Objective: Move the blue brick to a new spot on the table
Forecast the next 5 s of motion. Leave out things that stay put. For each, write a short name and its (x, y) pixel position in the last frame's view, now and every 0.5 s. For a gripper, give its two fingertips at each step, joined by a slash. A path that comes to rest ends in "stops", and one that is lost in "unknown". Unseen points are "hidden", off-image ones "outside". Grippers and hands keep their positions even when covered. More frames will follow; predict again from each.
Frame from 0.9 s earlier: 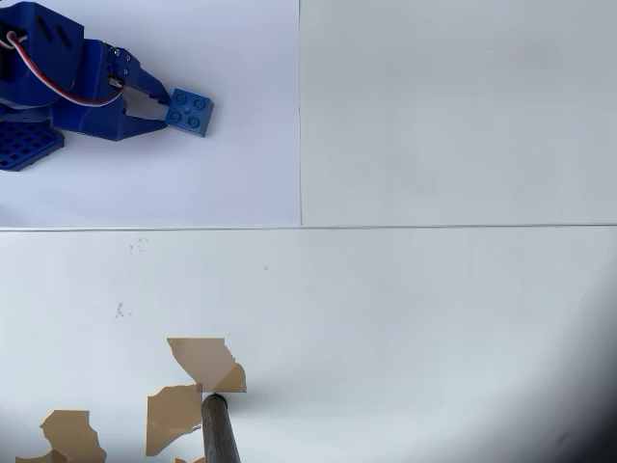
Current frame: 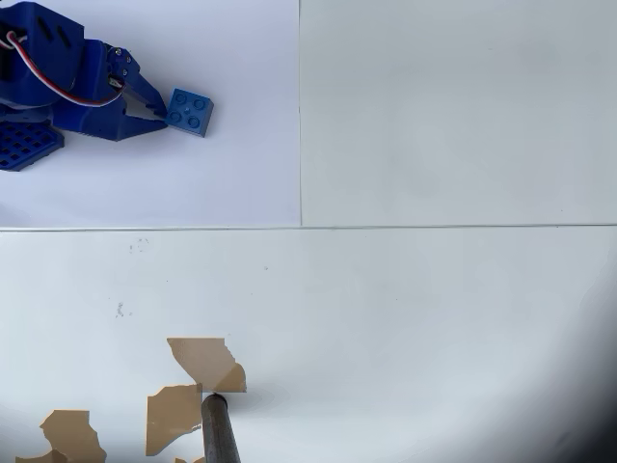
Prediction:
blue brick: (190, 113) (190, 113) (190, 113) (190, 113) (188, 124) (185, 138) (168, 171) (99, 285) hidden hidden (63, 319)
gripper: (167, 119)/(167, 119) (168, 112)/(168, 111) (161, 117)/(161, 117) (173, 122)/(180, 101) (187, 140)/(208, 75) (193, 138)/(202, 114) (177, 196)/(196, 176) (73, 319)/(99, 317) (42, 347)/(67, 349) (39, 336)/(81, 335) (148, 252)/(164, 240)

